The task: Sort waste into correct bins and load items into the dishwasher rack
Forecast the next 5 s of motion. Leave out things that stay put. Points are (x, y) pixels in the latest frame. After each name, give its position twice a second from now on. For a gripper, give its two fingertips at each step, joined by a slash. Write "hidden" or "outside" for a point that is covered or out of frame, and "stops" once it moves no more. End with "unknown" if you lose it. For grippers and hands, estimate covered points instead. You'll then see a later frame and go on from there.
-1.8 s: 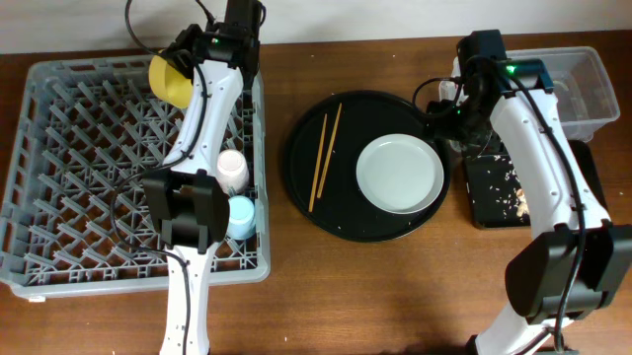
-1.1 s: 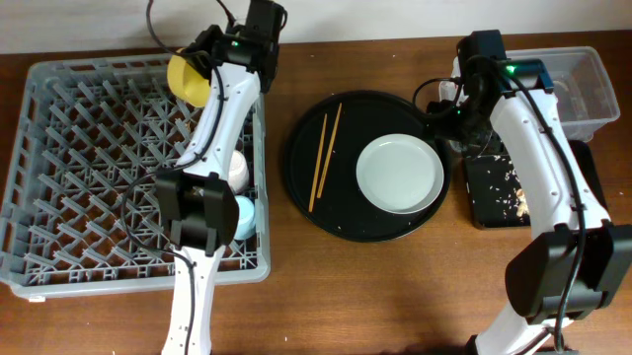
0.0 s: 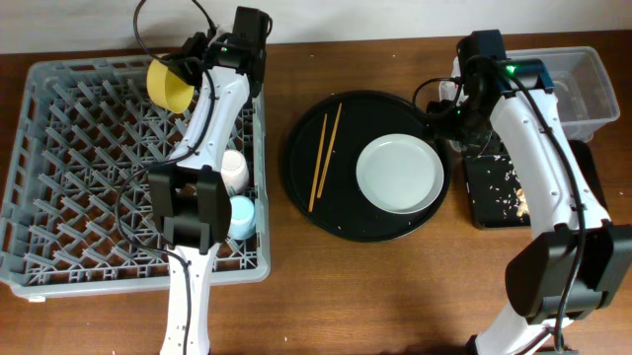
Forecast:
yellow bowl: (170, 86) (196, 86) (211, 106) stops
pale grey plate: (400, 174) (400, 174) (400, 174) (400, 174) (400, 174) (383, 163) (291, 118) (134, 94) (154, 112) (163, 128) (168, 139)
robot's left gripper: (163, 63)/(163, 63) (190, 46)/(203, 74) (235, 52)/(257, 87) (318, 85)/(357, 110) (349, 149)/(373, 155) (357, 168)/(357, 168) (267, 87)/(267, 87) (101, 58)/(101, 58) (98, 117)/(98, 117) (132, 101)/(132, 101) (121, 129)/(146, 135)
robot's right gripper: (430, 136)/(475, 145) (430, 136)/(475, 145) (430, 136)/(475, 145) (495, 111)/(547, 133) (484, 116)/(537, 135) (483, 117)/(536, 136) (483, 117)/(536, 136) (483, 115)/(536, 134) (483, 115)/(536, 134) (483, 113)/(536, 132) (483, 106)/(536, 125)

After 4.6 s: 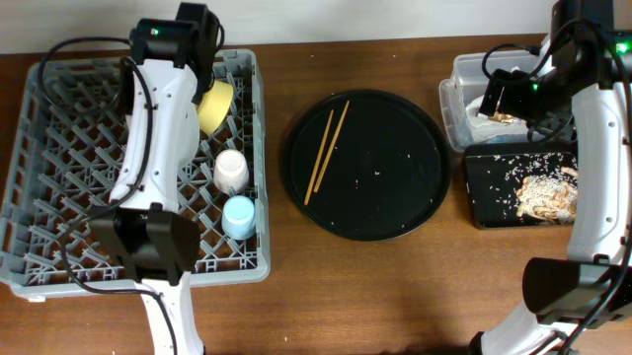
pale grey plate: (164, 131) (169, 141) (173, 151) (178, 161) stops
wooden chopstick: (332, 146) (332, 146) (332, 146) (332, 146) (334, 148) (288, 106) (234, 83) (241, 91) (242, 102) (237, 113) (232, 123)
wooden chopstick: (319, 158) (319, 158) (319, 158) (319, 158) (319, 158) (319, 158) (319, 158) (319, 158) (320, 153) (321, 148) (322, 142)
robot's left gripper: (127, 111)/(127, 111) (112, 127)/(162, 141) (120, 93)/(184, 91) (323, 126)/(347, 133) (327, 152)/(342, 157) (319, 114)/(319, 114) (222, 78)/(222, 78) (236, 86)/(236, 86) (237, 88)/(260, 85) (312, 148)/(326, 152) (325, 161)/(325, 161)

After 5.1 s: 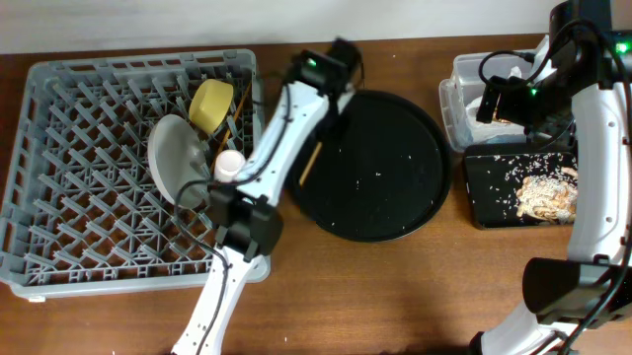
wooden chopstick: (322, 141) (293, 127) (265, 114) (248, 106) stops
robot's left gripper: (324, 142)/(324, 142) (240, 93)/(243, 93) (194, 73)/(242, 65) (161, 62)/(223, 50) (160, 62)/(223, 51) (160, 62)/(223, 51) (160, 62)/(223, 51) outside (154, 163)/(214, 169) (155, 226)/(210, 227) (155, 226)/(210, 227)
robot's right gripper: (478, 118)/(531, 136) (478, 118)/(531, 136) (481, 119)/(536, 135) (551, 204)/outside (490, 168)/(547, 171) (448, 213)/(495, 213) stops

